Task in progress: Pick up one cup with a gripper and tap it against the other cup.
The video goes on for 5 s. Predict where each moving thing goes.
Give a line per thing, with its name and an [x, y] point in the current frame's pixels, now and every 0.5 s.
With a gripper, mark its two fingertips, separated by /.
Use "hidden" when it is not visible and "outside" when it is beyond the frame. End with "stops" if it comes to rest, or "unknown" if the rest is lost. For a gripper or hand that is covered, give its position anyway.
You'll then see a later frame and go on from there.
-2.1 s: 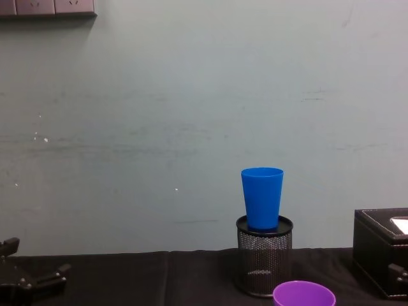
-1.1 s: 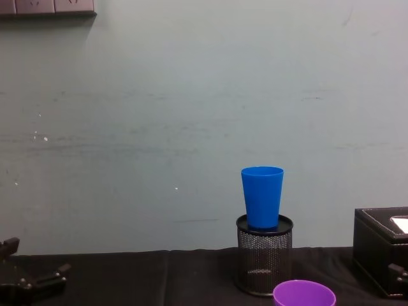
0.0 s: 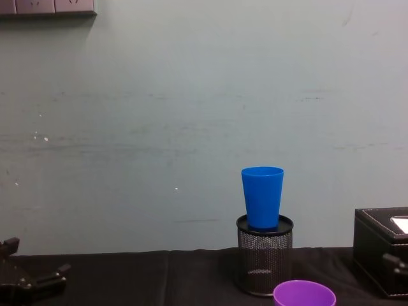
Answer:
purple plastic cup: [303, 305] [303, 305] [303, 305] [303, 305] [303, 305] [303, 305] [302, 305] [302, 249] [298, 223] stops
robot's right gripper: [387, 261]/outside outside outside outside/[325, 293] outside/[309, 289] outside/[306, 289] [270, 298]/[301, 275] [268, 233]/[298, 215] [263, 199]/[294, 185] [264, 201]/[295, 187] [264, 203]/[295, 188]

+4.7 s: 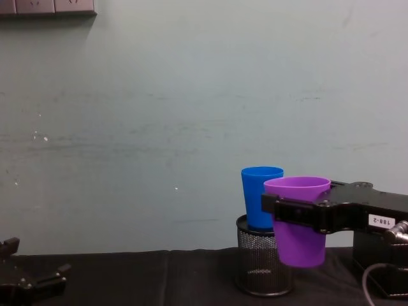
purple plastic cup: [298, 221] [298, 221] [298, 221] [298, 221] [298, 221] [298, 221] [298, 221] [298, 221] [292, 219] [281, 214] [276, 210]
robot's right gripper: [264, 202]/[295, 188] [264, 203]/[295, 188] [264, 203]/[295, 188] [264, 203]/[295, 188] [264, 203]/[295, 188] [264, 203]/[295, 188] [264, 203]/[295, 188] [264, 203]/[295, 188] [253, 211]/[281, 199] [249, 199]/[277, 189] [250, 194]/[278, 185]

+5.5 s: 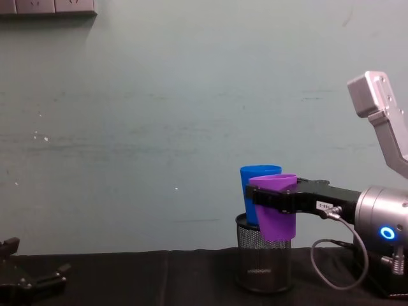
purple plastic cup: [275, 207] [274, 200] [272, 197] [271, 194] stops
robot's right gripper: [248, 191]/[276, 183] [247, 185]/[274, 177] [246, 180]/[273, 173] stops

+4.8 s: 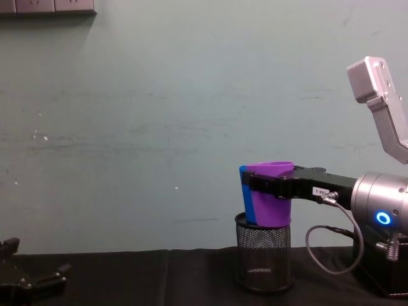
purple plastic cup: [271, 193] [269, 198] [274, 214] [284, 243] [291, 294] [288, 305] [288, 305] [289, 305] stops
robot's right gripper: [245, 177]/[272, 170] [245, 177]/[272, 170] [241, 198]/[270, 190] [251, 223]/[282, 210] [259, 285]/[292, 265] outside/[288, 287] outside/[291, 286] [255, 273]/[300, 246] [318, 246]/[371, 231] [360, 279]/outside [354, 287]/outside

